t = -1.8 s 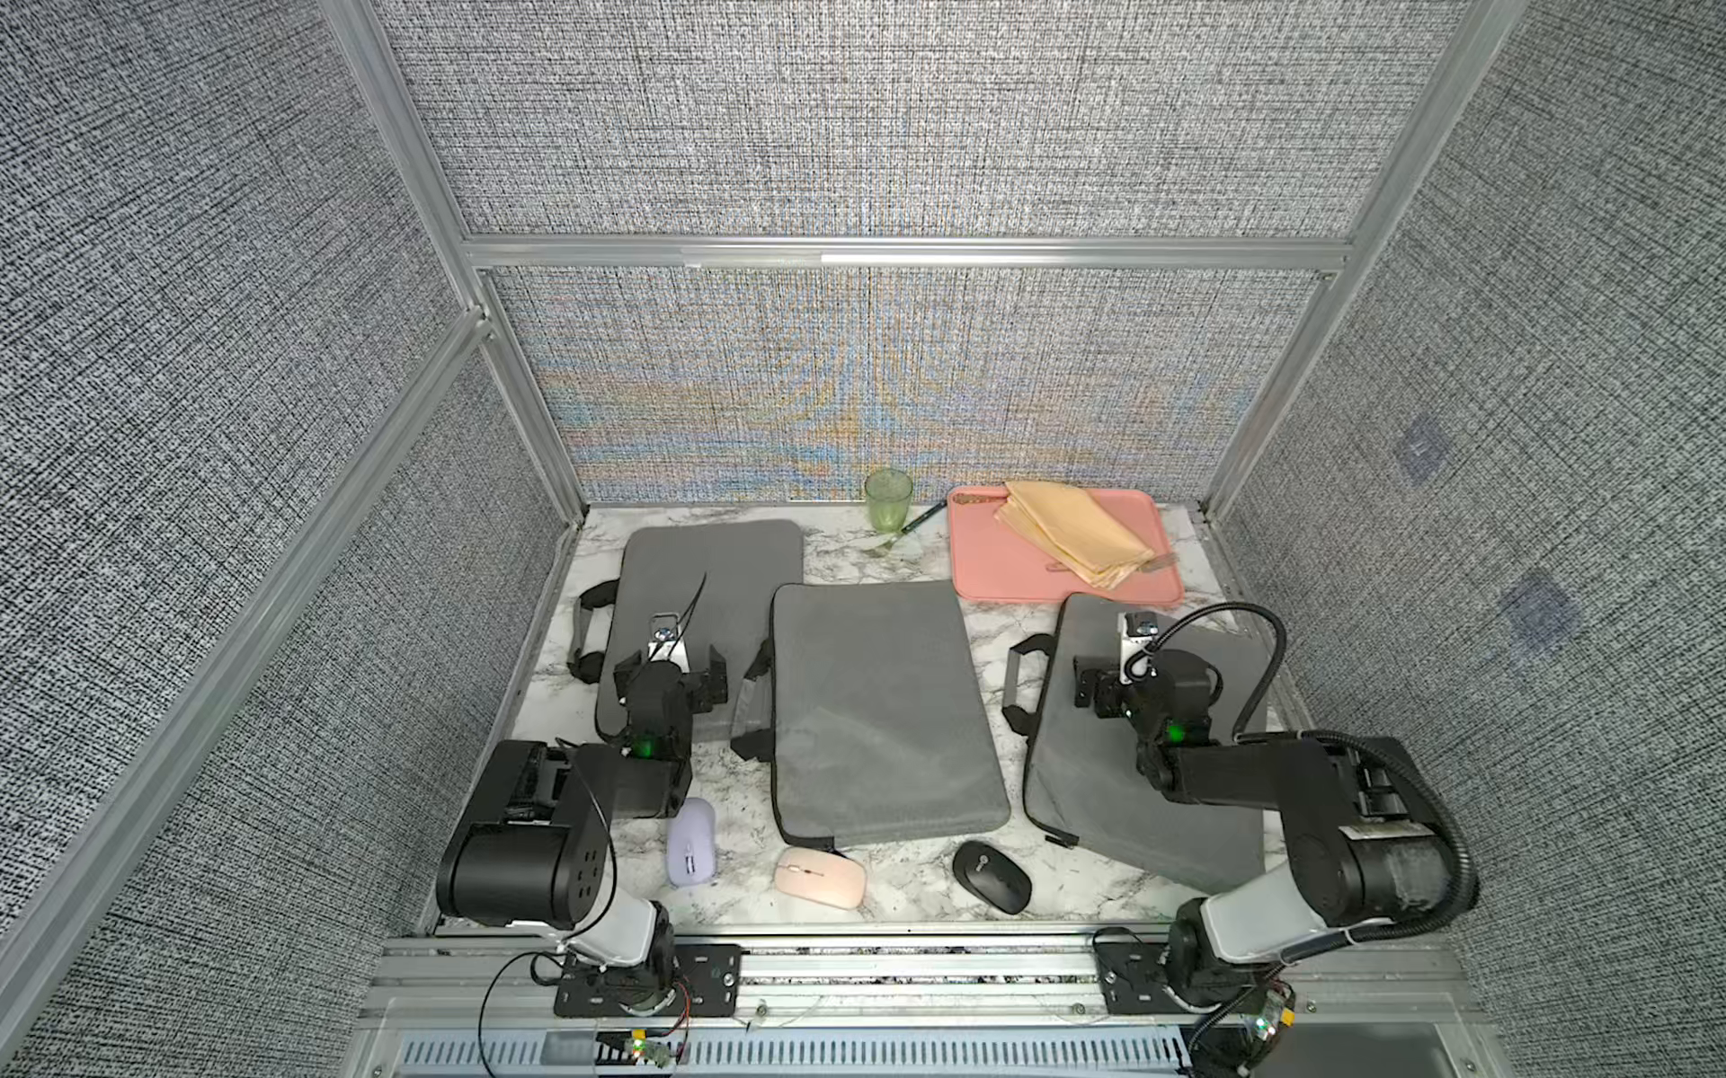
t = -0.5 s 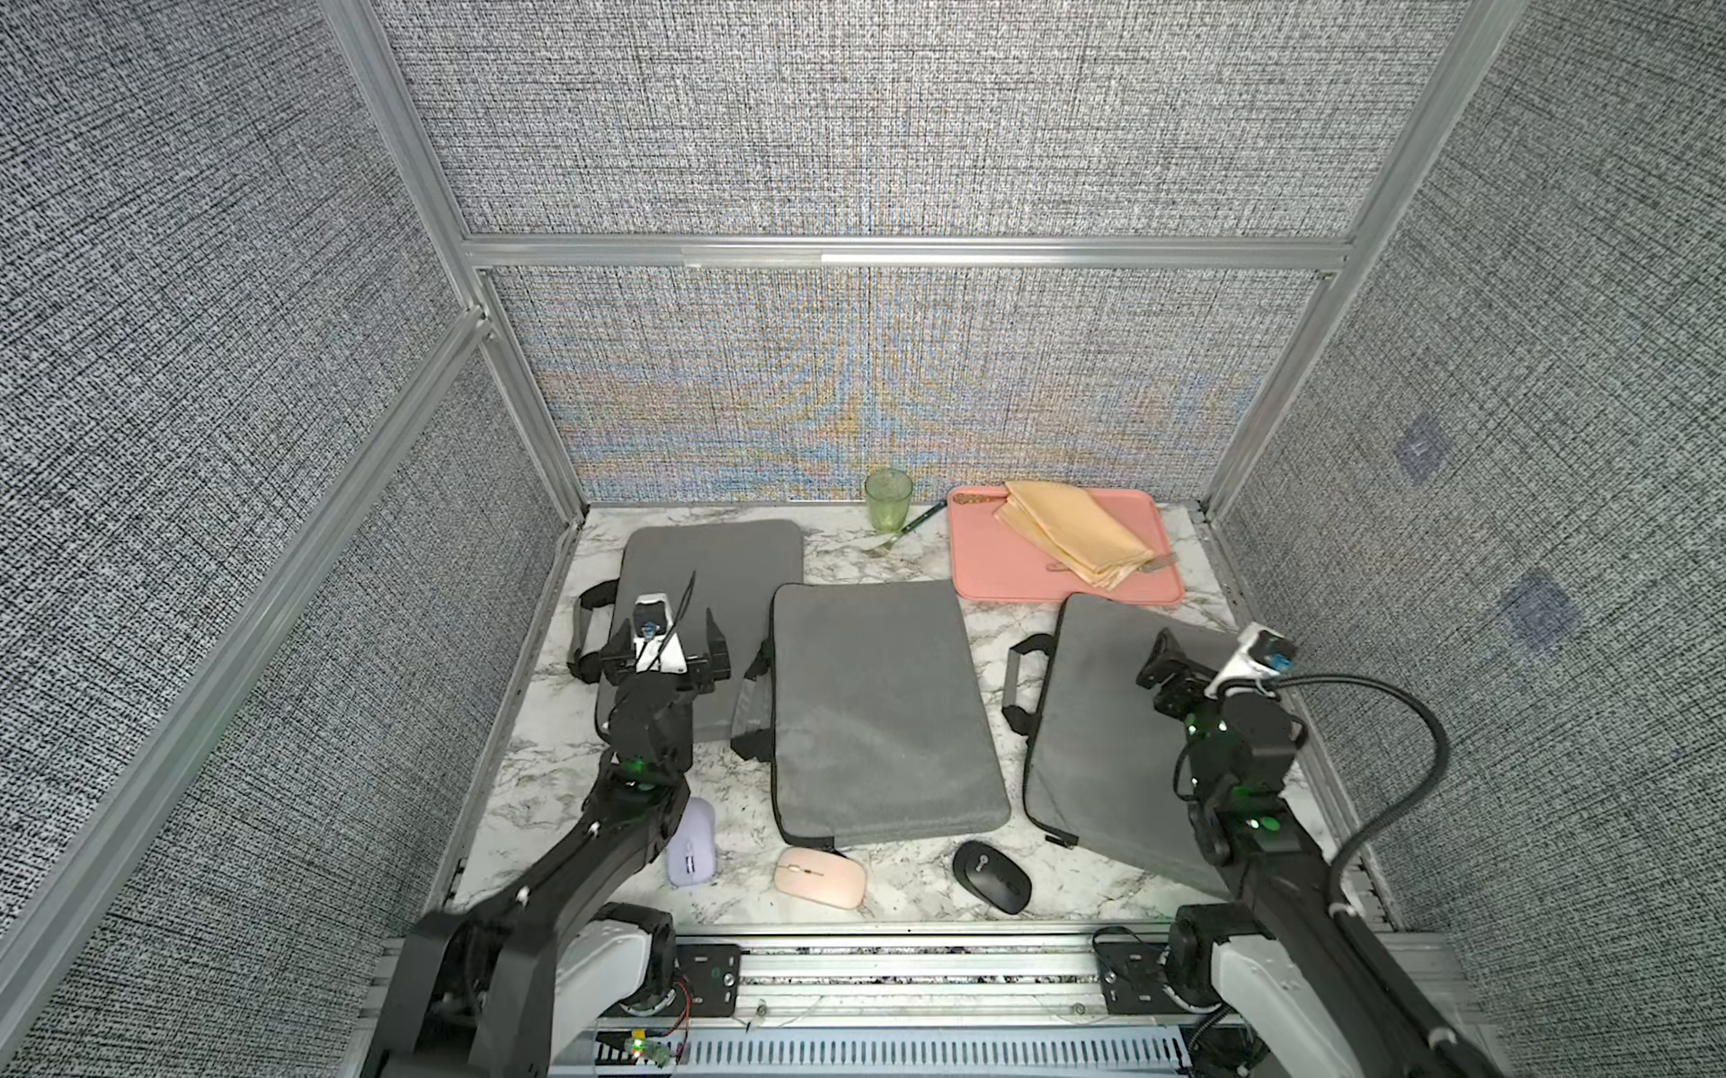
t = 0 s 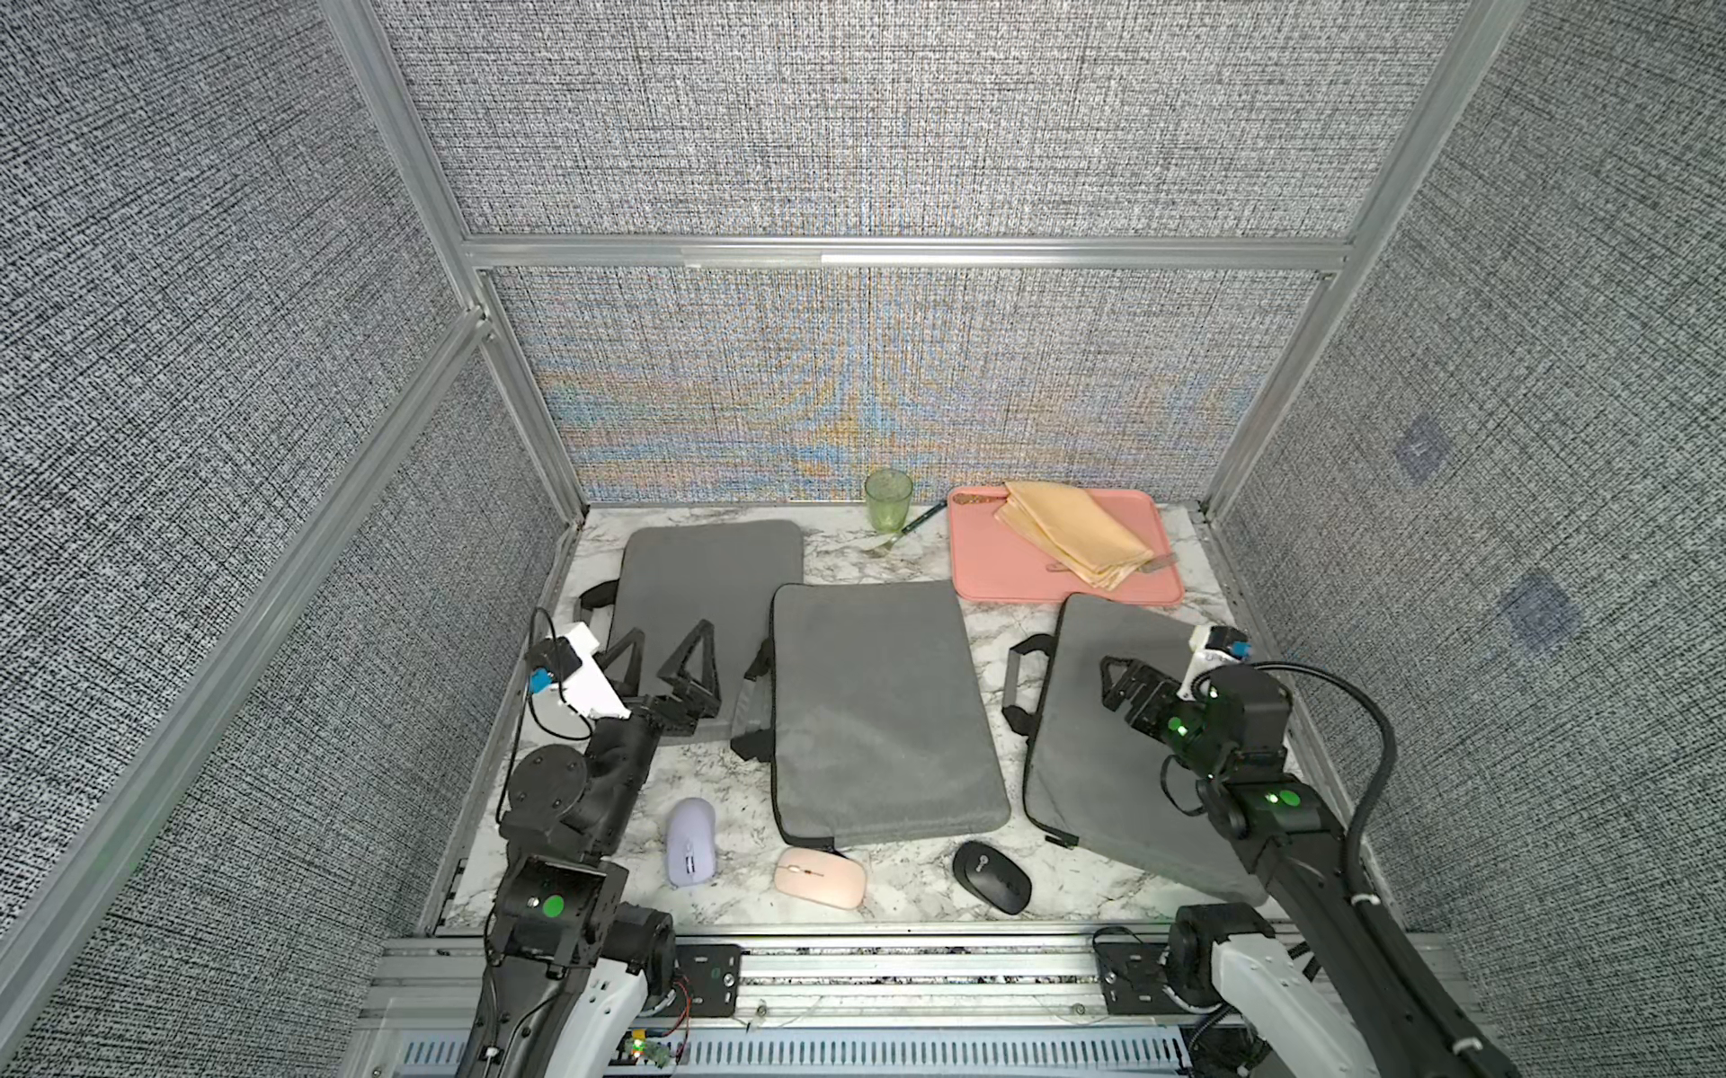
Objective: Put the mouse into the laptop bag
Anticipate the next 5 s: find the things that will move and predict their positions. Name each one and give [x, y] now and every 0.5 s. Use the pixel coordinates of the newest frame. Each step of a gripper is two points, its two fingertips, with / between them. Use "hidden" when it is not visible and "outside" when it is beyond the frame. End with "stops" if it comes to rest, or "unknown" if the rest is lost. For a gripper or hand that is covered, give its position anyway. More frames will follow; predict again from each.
left gripper: [637, 631]/[707, 623] [743, 673]/[764, 698] [859, 717]/[844, 765] [978, 785]/[954, 838] [1054, 847]/[1030, 897] [1085, 854]/[1058, 894] [1090, 852]/[1061, 890] [1097, 857]/[1065, 897] [1083, 828]/[1053, 870] [1031, 738]/[1014, 789] [1001, 704]/[990, 758]
right gripper: [1106, 701]/[1108, 658] [1064, 743]/[1068, 700] [1037, 762]/[1044, 720] [1042, 744]/[1050, 706] [1056, 728]/[1066, 693] [1065, 716]/[1078, 682] [1063, 714]/[1077, 682] [1070, 716]/[1083, 684] [1087, 713]/[1104, 679] [1065, 800]/[1075, 768] [1034, 824]/[1039, 798]

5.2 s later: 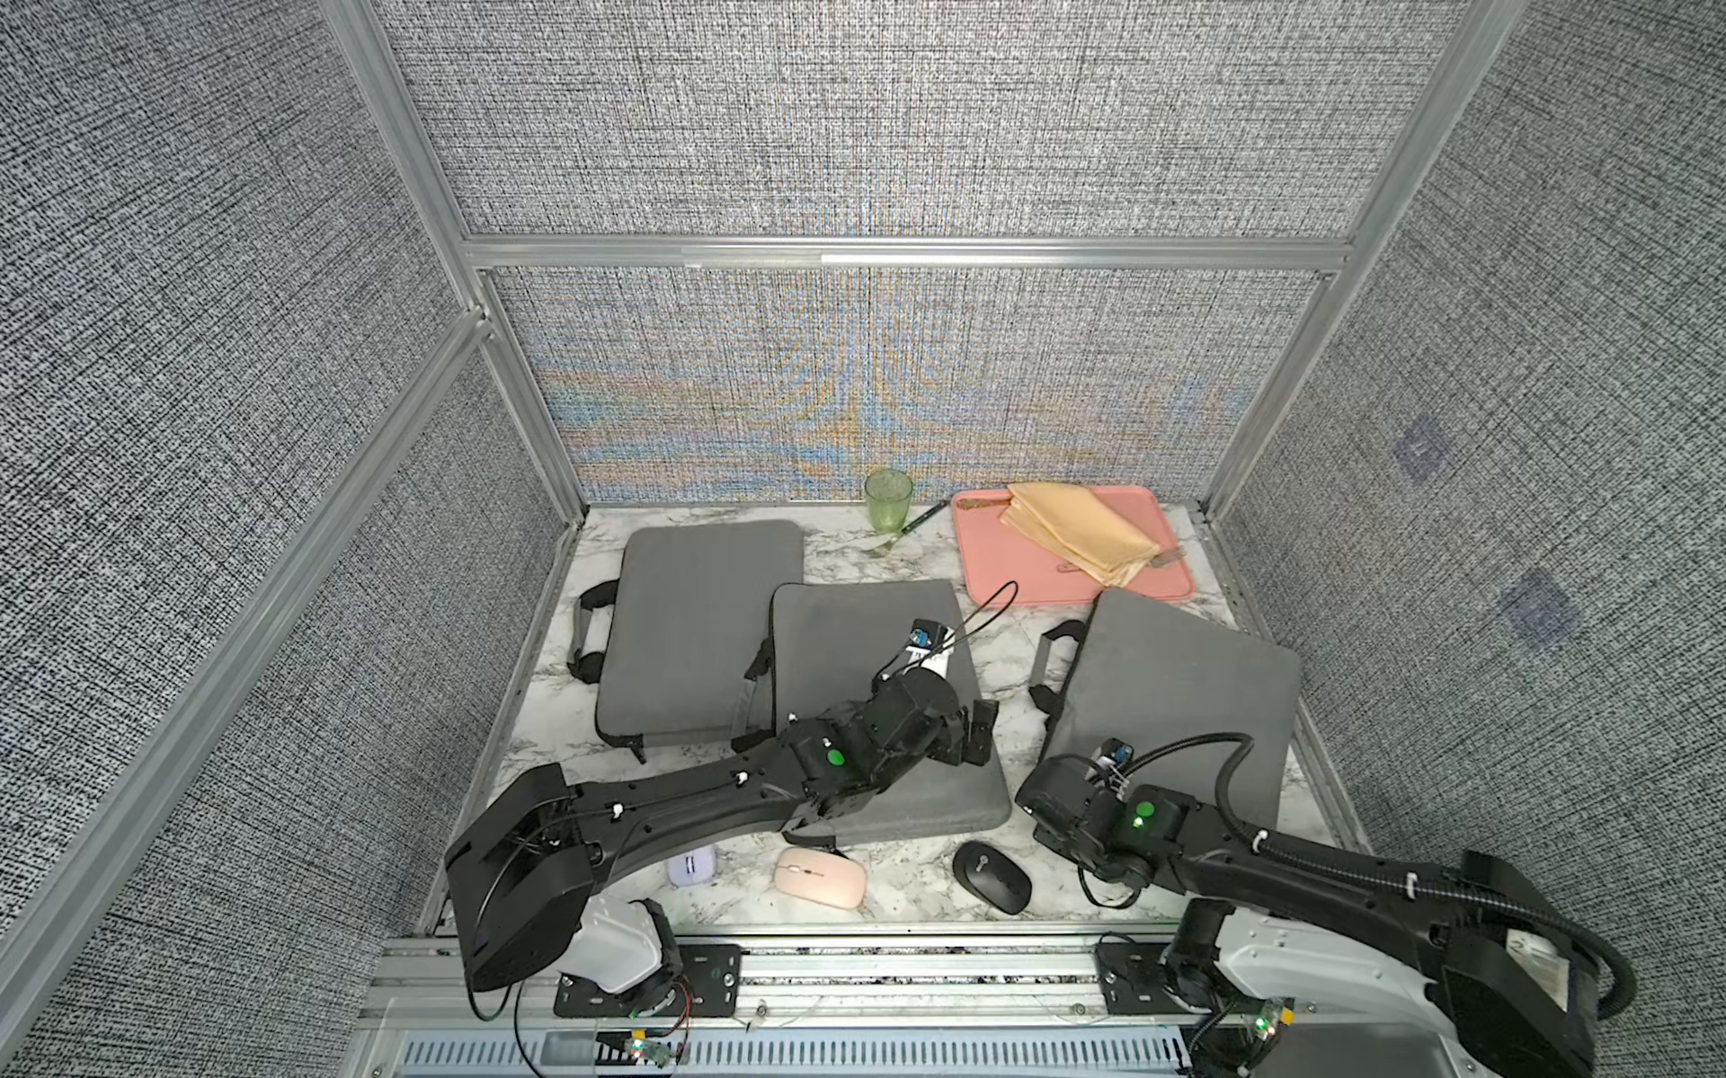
grey laptop bag: [1170, 736] [1170, 736] [1168, 736] [1172, 736] [1173, 736] [1168, 737] [1154, 742] [1135, 736] [1132, 729] [1139, 713] [1141, 709]
left gripper: [995, 706]/[984, 760] [992, 701]/[982, 760] [990, 701]/[979, 760] [1025, 704]/[1014, 757] [1078, 704]/[1069, 744] [1078, 710]/[1070, 740] [1052, 736]/[1046, 768] [1045, 763]/[1040, 797] [1090, 753]/[1075, 803] [1066, 693]/[1058, 738] [1045, 676]/[1038, 713]
right gripper: [1022, 811]/[1027, 787] [1011, 803]/[1019, 779] [1010, 797]/[1021, 773] [1046, 827]/[1057, 800] [1070, 855]/[1083, 826] [1060, 852]/[1073, 822] [1037, 836]/[1046, 807] [1054, 818]/[1064, 794] [1117, 814]/[1132, 790] [1165, 820]/[1183, 796] [1173, 825]/[1190, 801]

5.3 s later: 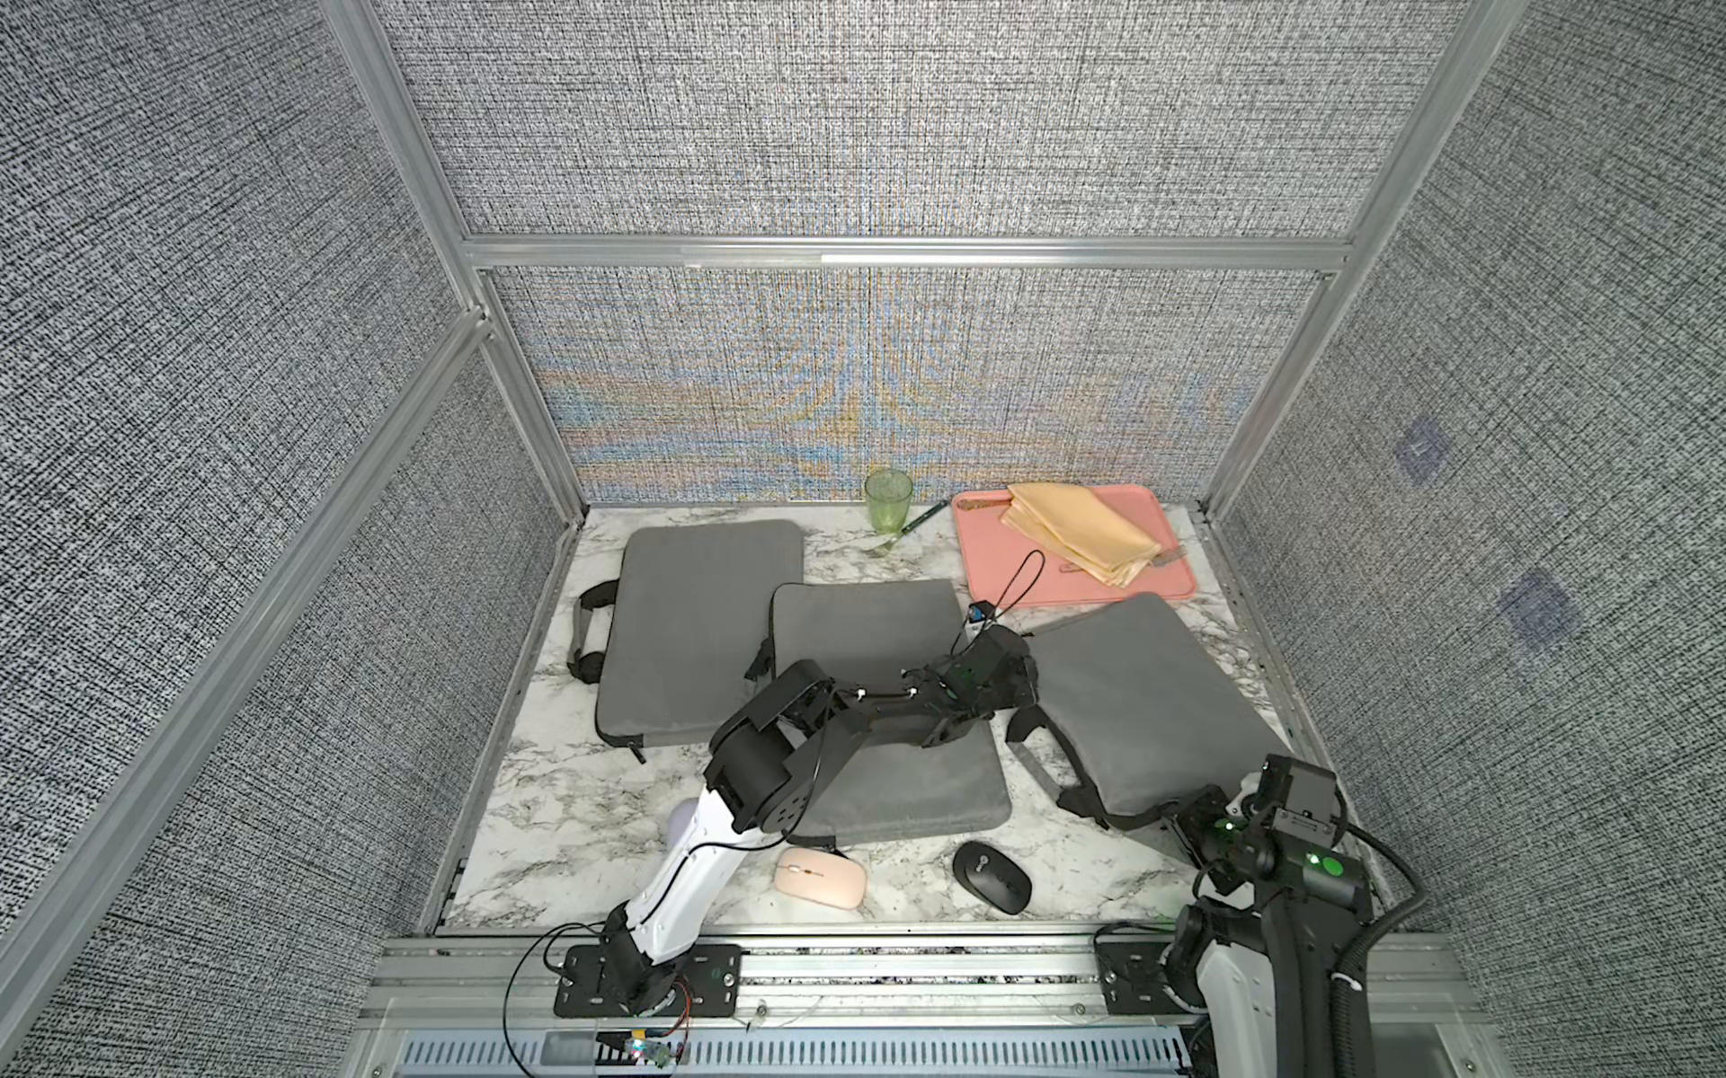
grey laptop bag: [1141, 709] [1111, 718] [1098, 711] [1075, 701] [1038, 687] [1025, 677] [1057, 682] [1079, 678] [1066, 676] stops
left gripper: [1036, 674]/[1027, 706] [1001, 707]/[997, 737] [992, 741]/[987, 771] [997, 701]/[987, 730] [967, 714]/[958, 743] [973, 721]/[965, 752] [1014, 733]/[1006, 765] [1040, 718]/[1025, 753] [1020, 723]/[1004, 760] [1021, 732]/[1007, 768] [1030, 741]/[1018, 774]
right gripper: [1173, 827]/[1189, 803] [1159, 824]/[1175, 798] [1135, 814]/[1152, 787] [1085, 844]/[1096, 817] [1086, 817]/[1099, 790] [1123, 792]/[1138, 769] [1173, 784]/[1190, 763] [1156, 797]/[1172, 776] stops

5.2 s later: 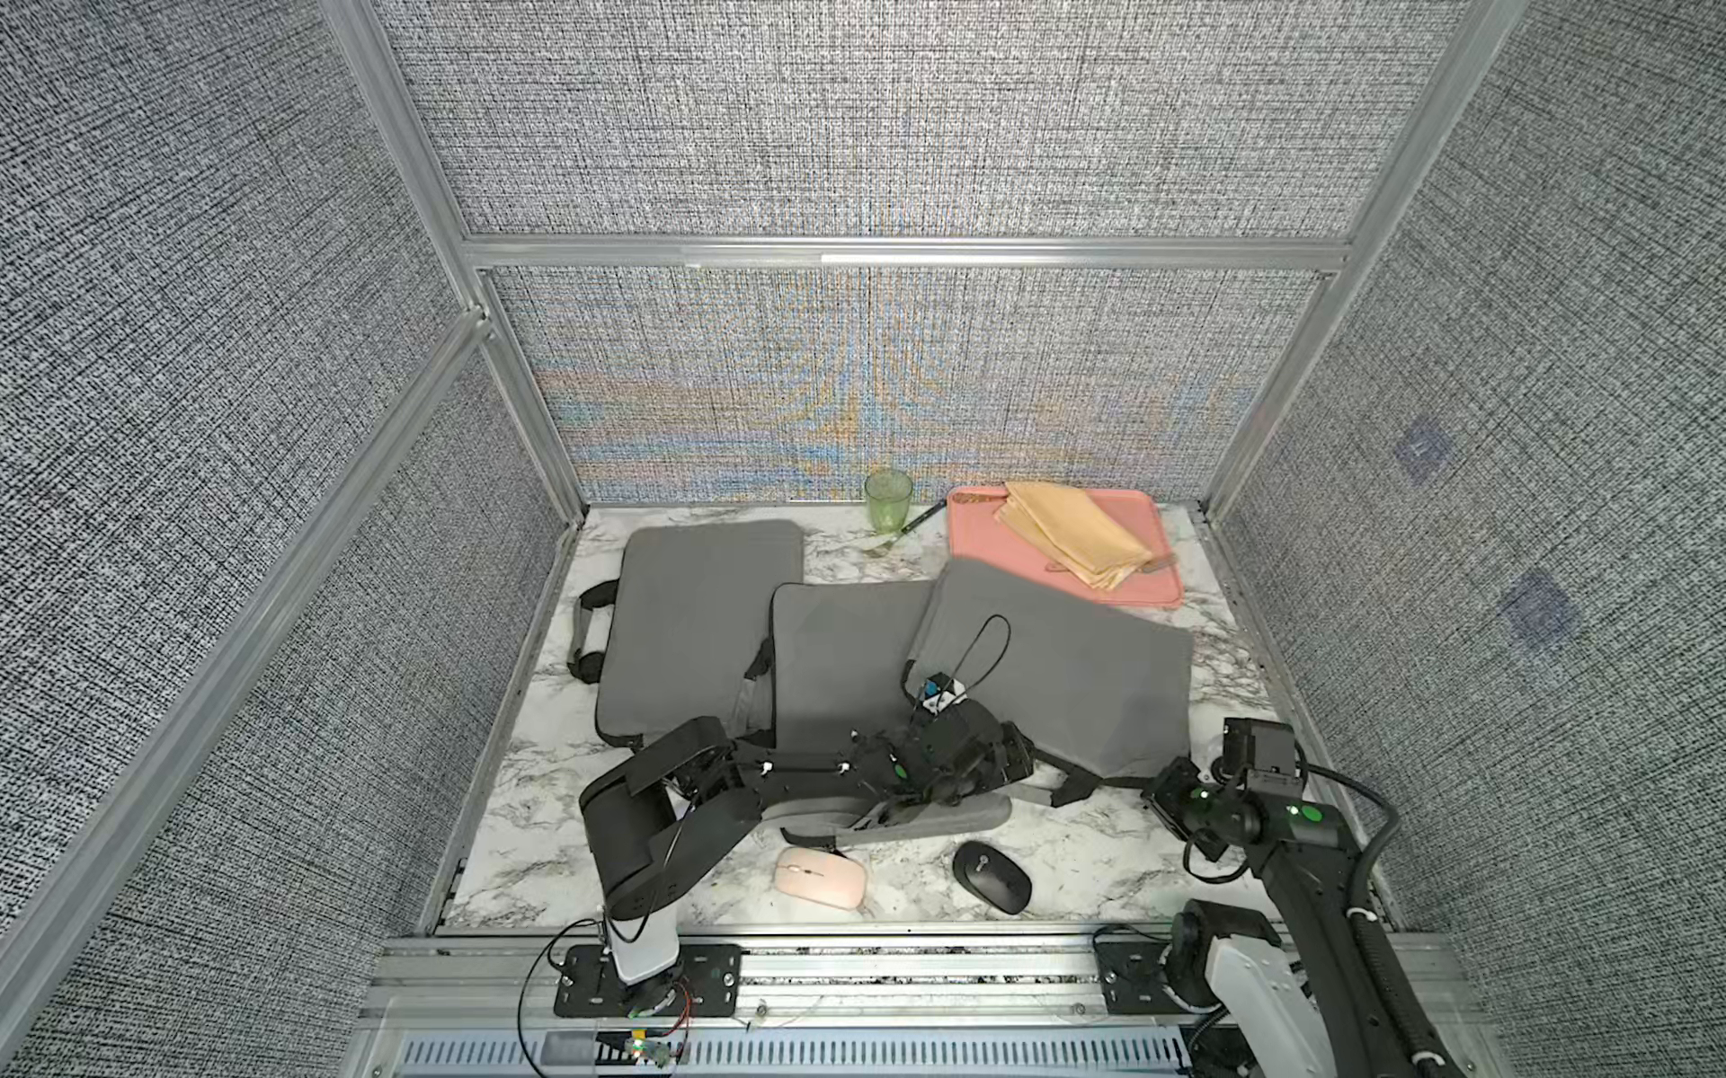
grey laptop bag: [1052, 671] [1052, 671] [1053, 672] [1056, 674] [1060, 674] [1102, 674] [1111, 674] [1110, 674] [1115, 676] [1139, 691] [1156, 707]
left gripper: [1033, 744]/[1022, 776] [1053, 753]/[1042, 782] [1067, 721]/[1055, 750] [1081, 684]/[1067, 714] [1100, 674]/[1087, 703] [1120, 676]/[1103, 706] [1079, 673]/[1063, 699] [1034, 641]/[1019, 667] [1023, 622]/[1014, 649] [1039, 654]/[1028, 684] [1056, 706]/[1046, 734]
right gripper: [1146, 792]/[1162, 771] [1152, 787]/[1168, 765] [1153, 793]/[1169, 771] [1135, 803]/[1150, 781] [1103, 808]/[1117, 784] [1086, 780]/[1100, 759] [1103, 772]/[1120, 750] [1125, 777]/[1141, 755] [1130, 778]/[1146, 756] [1099, 778]/[1115, 755] [1063, 776]/[1079, 749]

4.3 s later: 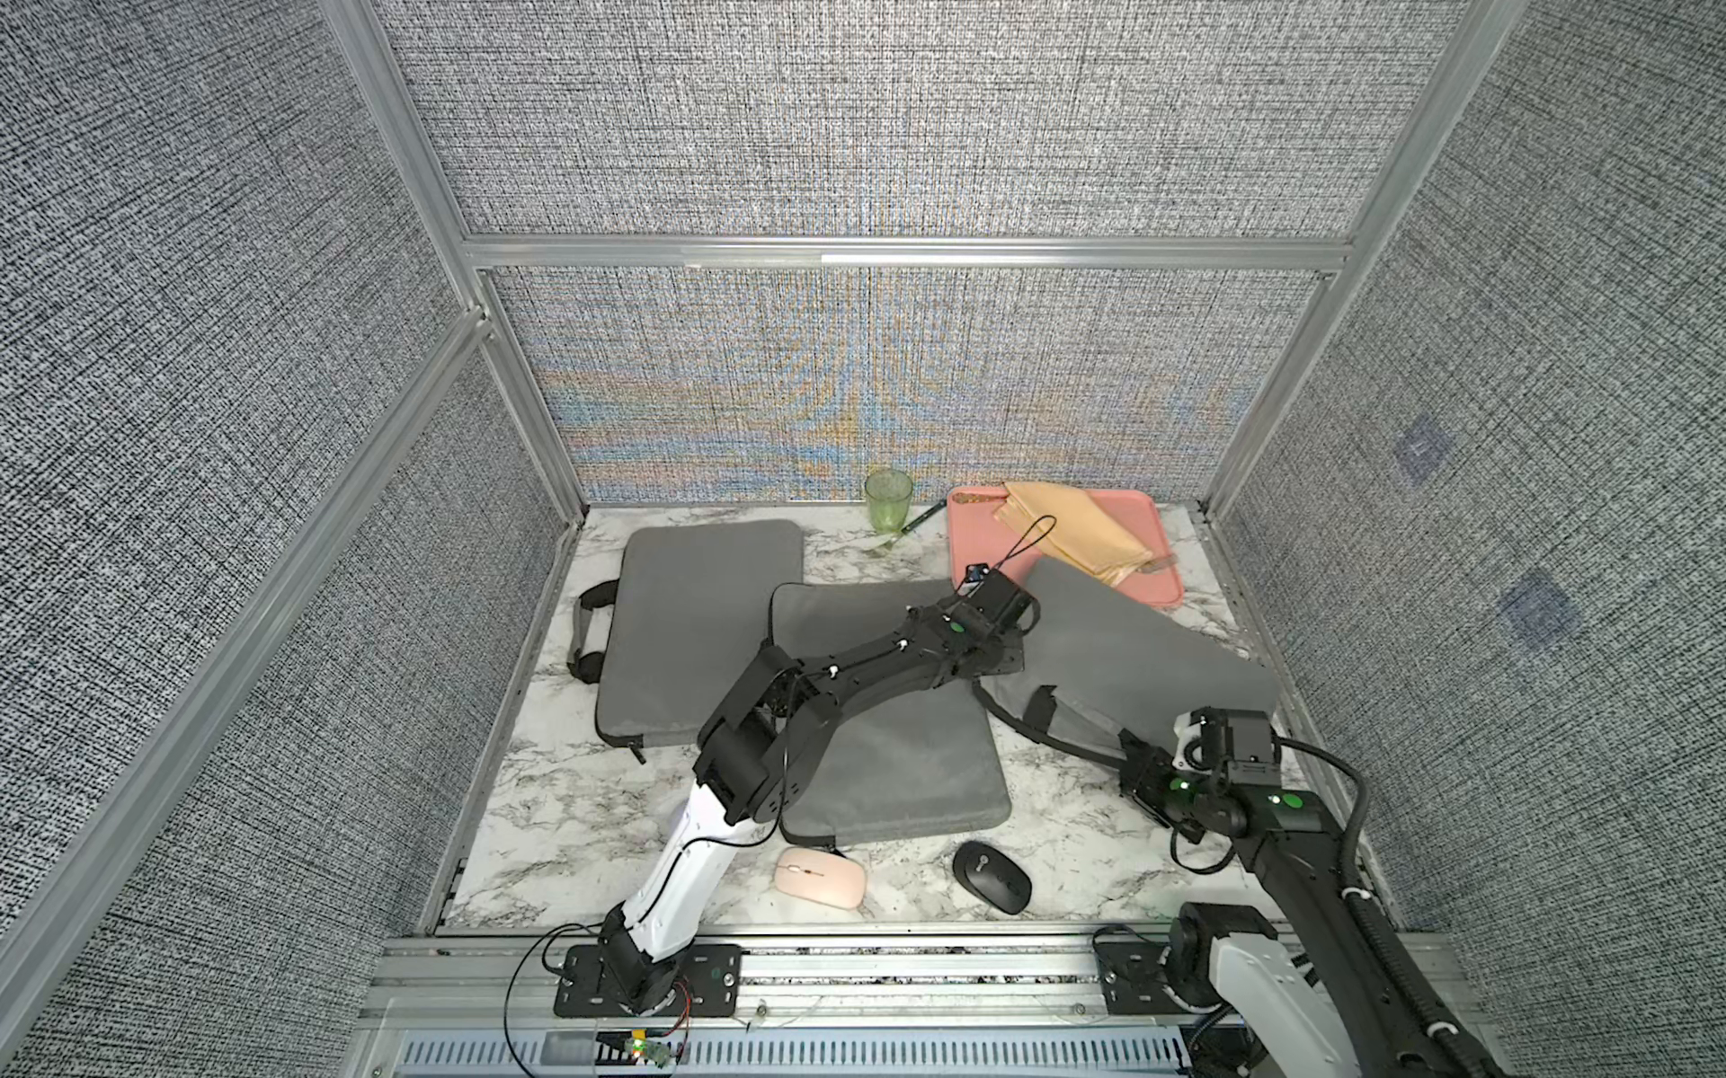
grey laptop bag: [1127, 679] [1162, 714] [1144, 692] [1151, 683] [1156, 682] [1153, 689] [1154, 699] [1133, 694] [1142, 686] stops
left gripper: [1030, 636]/[1019, 666] [1057, 690]/[1046, 720] [1055, 737]/[1046, 764] [1042, 703]/[1031, 730] [1060, 678]/[1049, 702] [1058, 674]/[1045, 700] [1054, 682]/[1041, 709] [1054, 721]/[1043, 748] [1074, 735]/[1061, 762] [1077, 734]/[1064, 761] [1059, 718]/[1051, 755]
right gripper: [1119, 776]/[1135, 755] [1057, 782]/[1073, 755] [1075, 766]/[1089, 739] [1100, 769]/[1114, 742] [1108, 773]/[1121, 746] [1078, 788]/[1091, 763] [1026, 791]/[1038, 765] [1049, 770]/[1061, 748] [1072, 783]/[1088, 761] [1059, 785]/[1075, 764] [1057, 781]/[1073, 761]

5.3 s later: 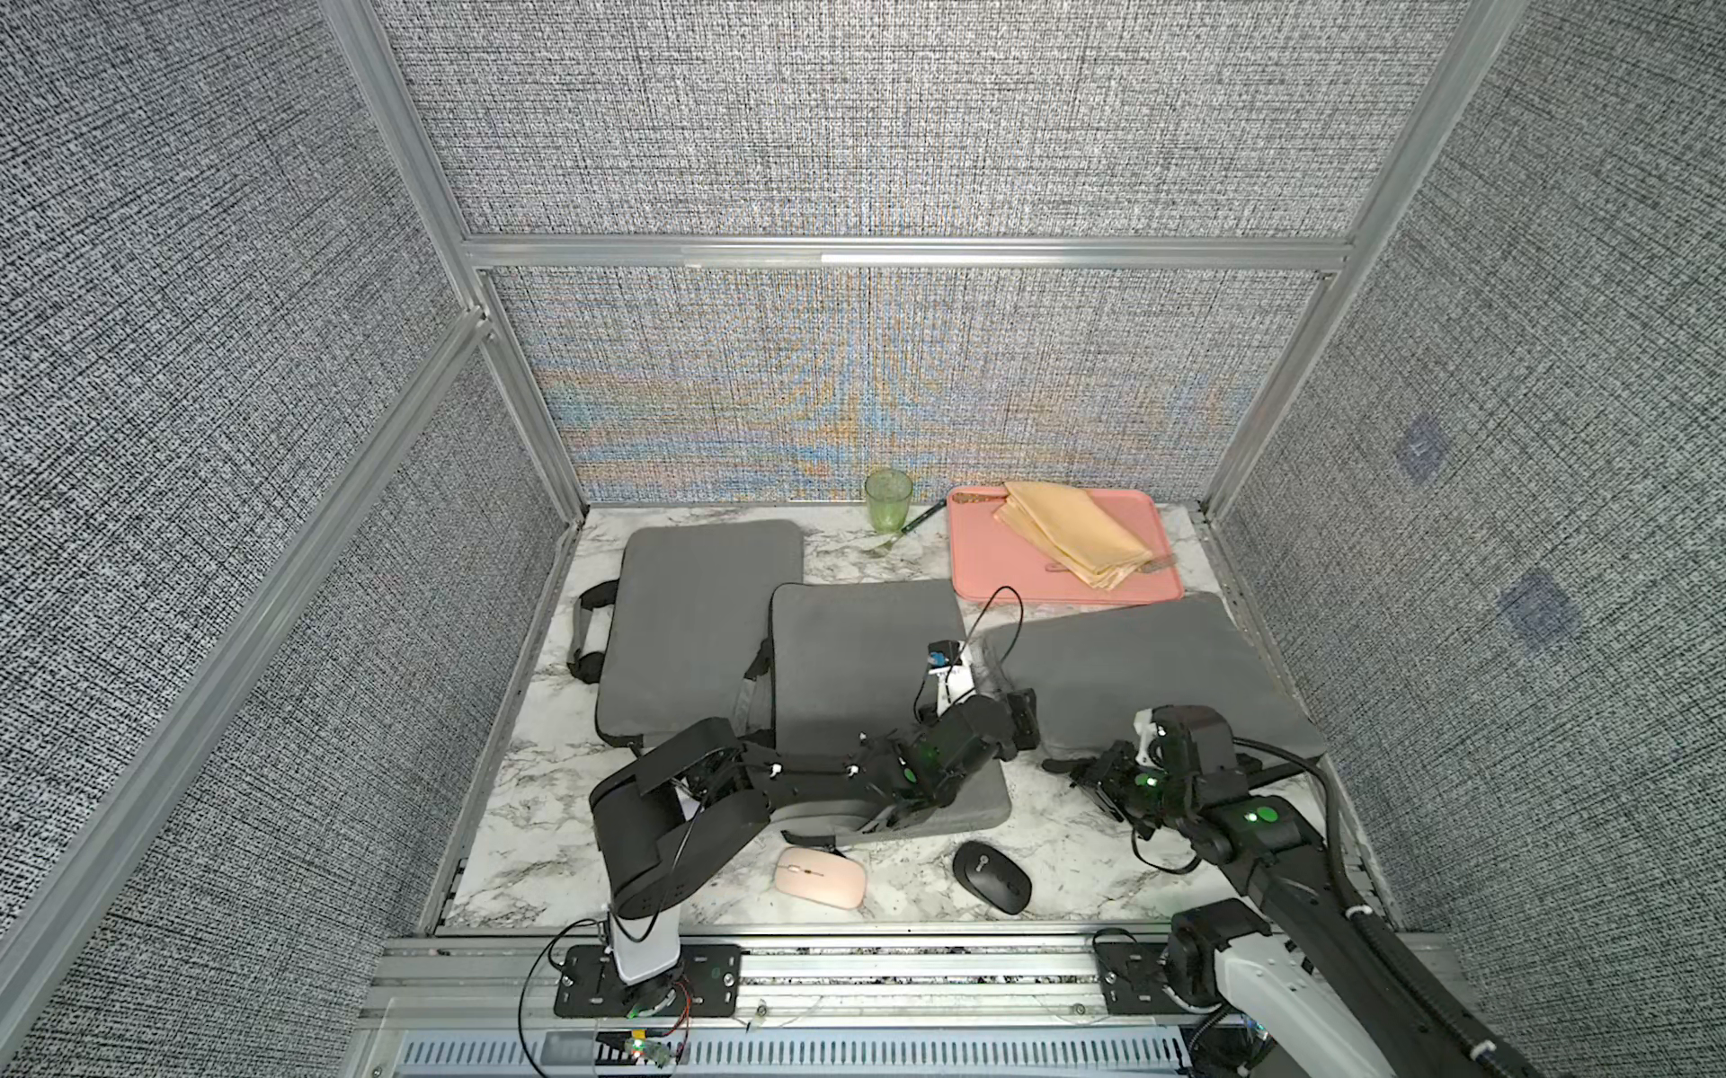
grey laptop bag: [1152, 679] [1197, 695] [1205, 697] [1205, 701] [1193, 696] [1187, 693] stops
left gripper: [1033, 695]/[1033, 747] [1060, 663]/[1060, 701] [1076, 663]/[1071, 693] [1084, 649]/[1073, 679] [1070, 661]/[1059, 690] [1070, 654]/[1064, 686] [1067, 622]/[1069, 662] [1039, 592]/[1039, 634] [1058, 602]/[1052, 639] [1137, 658]/[1121, 689] [1173, 733]/[1152, 763]
right gripper: [1073, 776]/[1089, 757] [1149, 798]/[1168, 773] [1140, 814]/[1160, 785] [1089, 841]/[1108, 814] [1077, 824]/[1094, 793] [1067, 772]/[1095, 744] [1087, 716]/[1127, 692] [1142, 729]/[1180, 696] [1186, 736]/[1230, 708] [1232, 733]/[1273, 720] [1235, 749]/[1262, 736]

